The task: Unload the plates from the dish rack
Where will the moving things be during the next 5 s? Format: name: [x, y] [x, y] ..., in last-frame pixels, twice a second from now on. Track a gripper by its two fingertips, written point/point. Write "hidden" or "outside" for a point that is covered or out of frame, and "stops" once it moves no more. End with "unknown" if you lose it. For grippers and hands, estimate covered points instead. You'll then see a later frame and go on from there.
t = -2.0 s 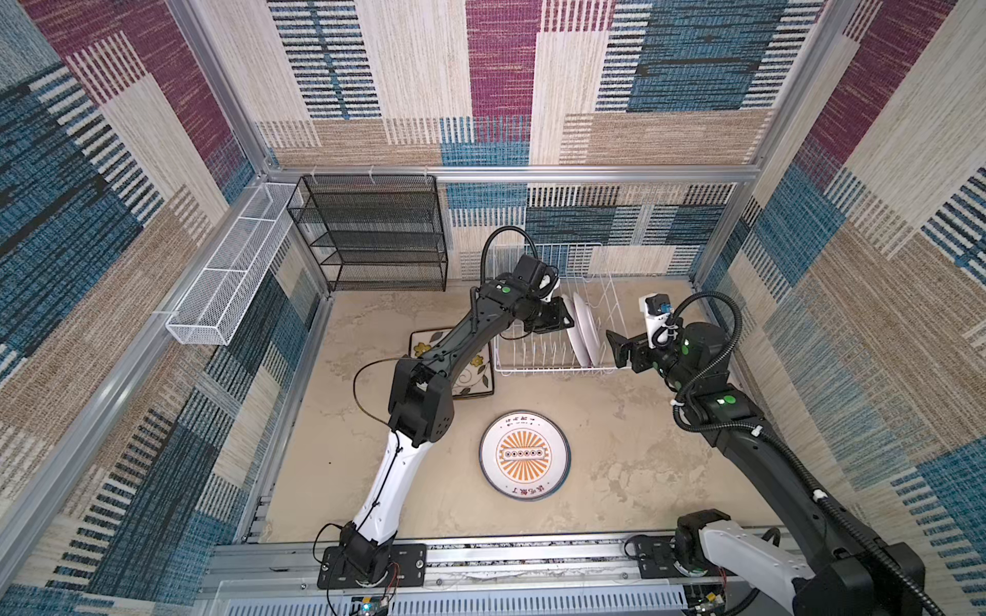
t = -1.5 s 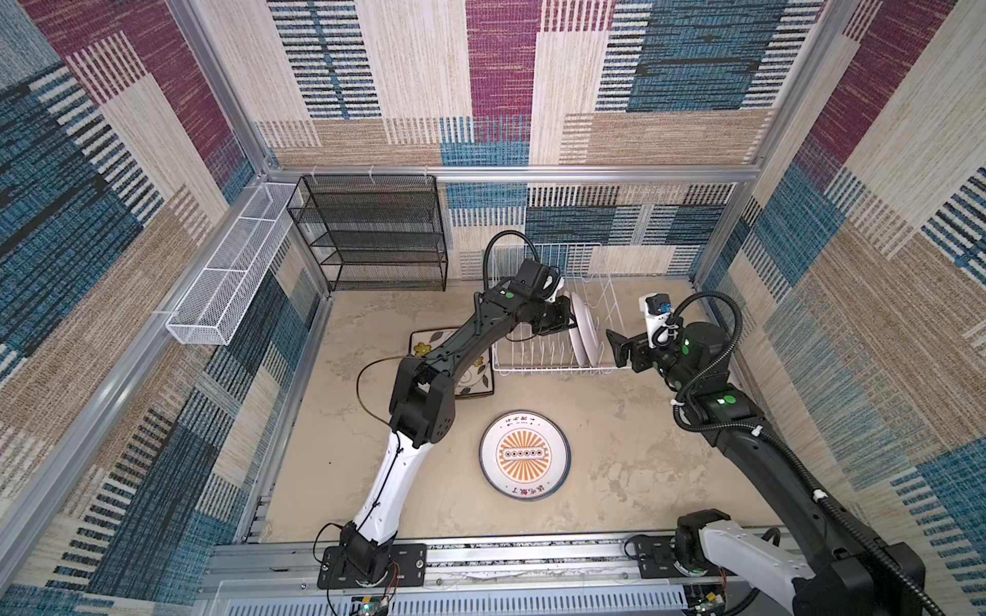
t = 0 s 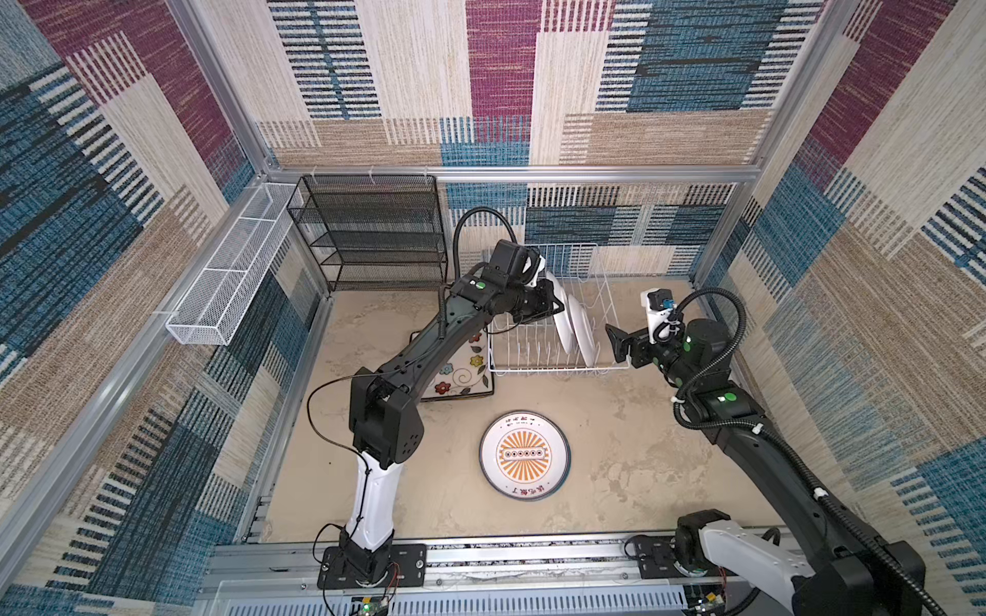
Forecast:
white plate with black characters: [561, 316] [547, 306] [522, 290] [518, 294] [518, 302] [517, 309] [515, 308] [522, 301] stops
robot's left gripper: [563, 309]/[565, 308] [549, 303]/[551, 302] [523, 300]/[525, 300] [495, 332]/[497, 334] [502, 341]/[503, 344] [513, 340]/[514, 342] [512, 335]/[514, 345] [501, 329]/[517, 358] [458, 311]/[490, 322] [487, 311]/[505, 304] [505, 302]/[507, 301]
robot's right gripper: [607, 326]/[647, 312] [605, 319]/[645, 306] [592, 288]/[626, 283] [567, 268]/[585, 271] [544, 279]/[559, 285] [539, 294]/[548, 298] [542, 298]/[544, 299] [555, 283]/[557, 284] [563, 277]/[564, 278] [558, 284]/[560, 284] [554, 289]/[555, 290]

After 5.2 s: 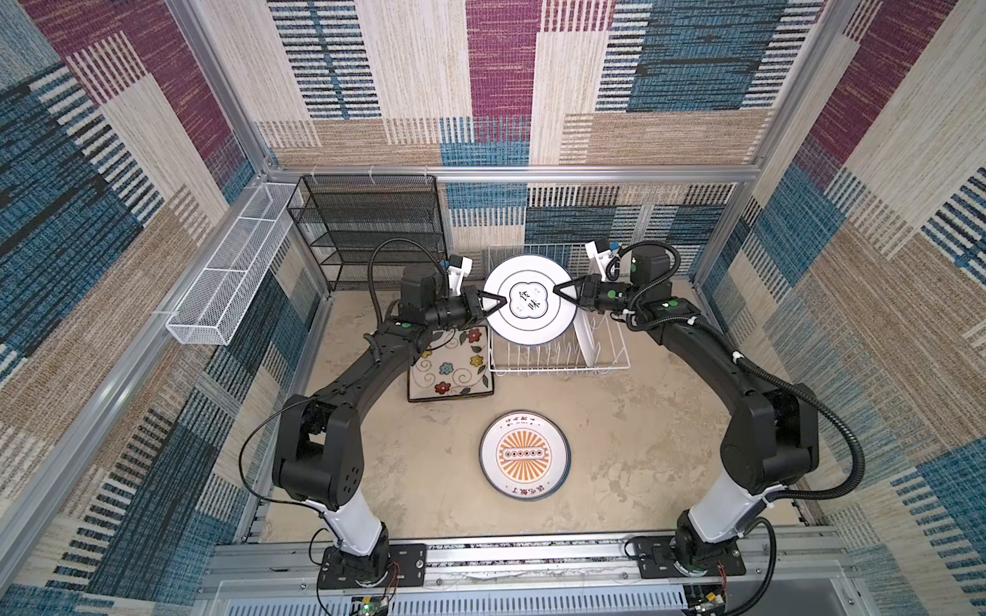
white plate with black characters: [528, 300] [524, 302] [504, 365] [498, 419] [502, 443] [509, 448] [512, 450] [512, 450] [518, 451] stops
robot's left gripper: [506, 302]/[507, 301] [497, 304]/[499, 303] [477, 361]/[478, 360] [470, 425]/[472, 424] [476, 443]/[478, 442] [485, 444]/[487, 443] [482, 444]/[495, 436] [472, 442]/[489, 431] [476, 443]/[493, 433] [476, 435]/[495, 427] [480, 369]/[501, 364]
robot's right gripper: [554, 290]/[555, 290] [564, 279]/[588, 278] [579, 320]/[608, 298] [577, 340]/[604, 308] [567, 367]/[588, 332] [565, 374]/[584, 338] [566, 374]/[586, 338] [567, 376]/[589, 341] [566, 374]/[589, 340] [571, 372]/[596, 339] [586, 365]/[618, 334]

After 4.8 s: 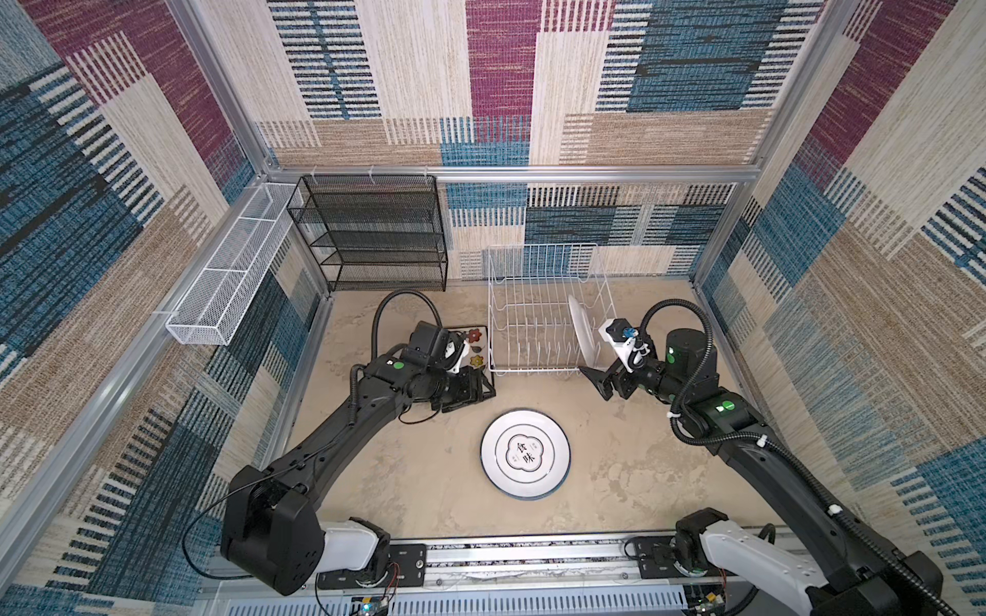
plate with orange sunburst: [582, 331] [582, 331] [582, 331] [582, 331] [582, 331] [586, 330] [588, 328] [591, 319] [582, 302] [549, 288] [515, 290]
robot's left gripper: [474, 400]/[495, 394] [503, 337]/[524, 334] [552, 322]/[573, 321] [569, 332]/[585, 330] [582, 328]/[588, 327] [589, 327]/[591, 326] [591, 327]/[594, 326] [593, 317]/[595, 316] [588, 303]/[590, 302] [550, 289]/[553, 289] [507, 313]/[510, 315]
robot's right gripper: [580, 367]/[610, 335] [597, 370]/[630, 343] [598, 377]/[630, 353] [610, 362]/[646, 341] [611, 357]/[647, 337] [611, 356]/[648, 336] [614, 354]/[651, 334] [617, 346]/[656, 328] [619, 335]/[660, 320] [605, 297]/[639, 293] [586, 277]/[609, 280]

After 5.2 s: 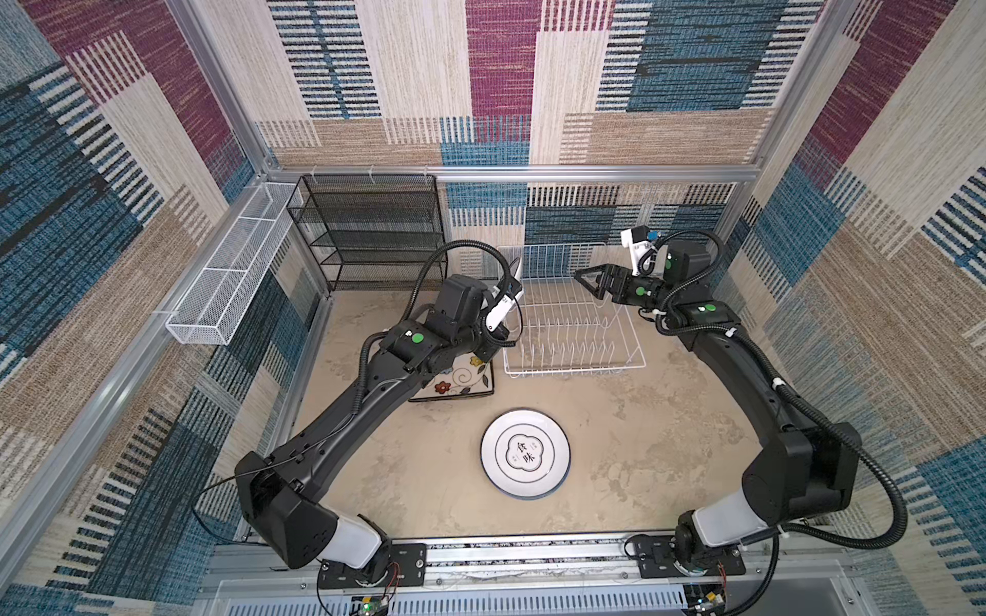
plate with orange sunburst: [507, 296] [504, 313] [510, 319] [510, 317] [510, 316] [508, 314] [514, 302] [524, 289] [522, 293] [521, 297] [517, 302]
robot's left gripper: [499, 323]/[501, 325] [492, 343]/[494, 345] [500, 344]/[501, 346] [501, 344]/[501, 347] [501, 342]/[501, 345] [498, 332]/[501, 348] [485, 334]/[504, 364] [445, 305]/[478, 314] [483, 320]/[500, 311] [496, 306]/[500, 303] [497, 304]/[498, 303]
robot's right gripper: [576, 274]/[597, 279] [543, 277]/[560, 281] [534, 292]/[547, 297] [532, 300]/[541, 303] [532, 305]/[539, 308] [534, 308]/[535, 309] [546, 287]/[547, 288] [554, 286]/[555, 287] [552, 289]/[553, 290] stops

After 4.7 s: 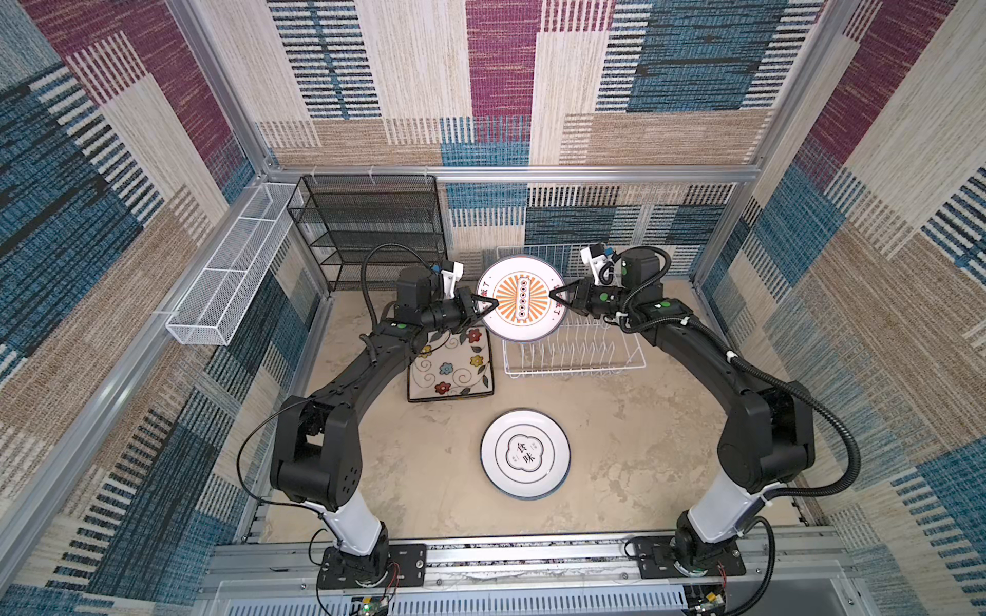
plate with orange sunburst: [521, 299] [515, 305] [506, 335] [498, 392] [498, 432] [504, 449] [510, 450] [512, 450] [514, 450] stops
robot's left gripper: [498, 304]/[498, 304] [492, 303]/[493, 302] [477, 332]/[479, 331] [466, 402]/[468, 401] [466, 438]/[468, 437] [479, 449]/[481, 447] [486, 448]/[488, 446] [477, 444]/[495, 434] stops
robot's right gripper: [550, 295]/[551, 296] [551, 286]/[561, 289] [566, 311]/[594, 293] [568, 358]/[592, 320] [569, 381]/[590, 340] [567, 391]/[585, 349] [567, 410]/[578, 367] stops

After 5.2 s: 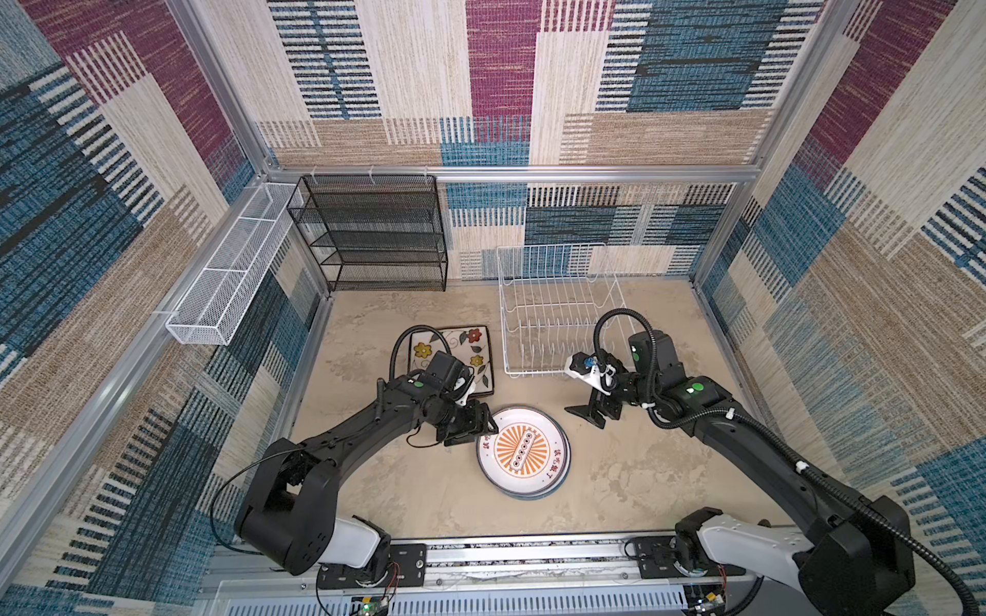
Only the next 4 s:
robot's left gripper: [474, 439]/[497, 432] [470, 423]/[494, 418] [409, 372]/[453, 374] [357, 388]/[402, 382] [338, 402]/[379, 388] [341, 388]/[380, 375] [359, 380]/[396, 372] [365, 371]/[402, 366] [375, 368]/[411, 367]
robot's right gripper: [566, 409]/[577, 367] [567, 395]/[584, 355] [611, 349]/[653, 333] [644, 370]/[687, 375] [648, 367]/[690, 375] [644, 364]/[686, 369] [639, 355]/[680, 357] stops

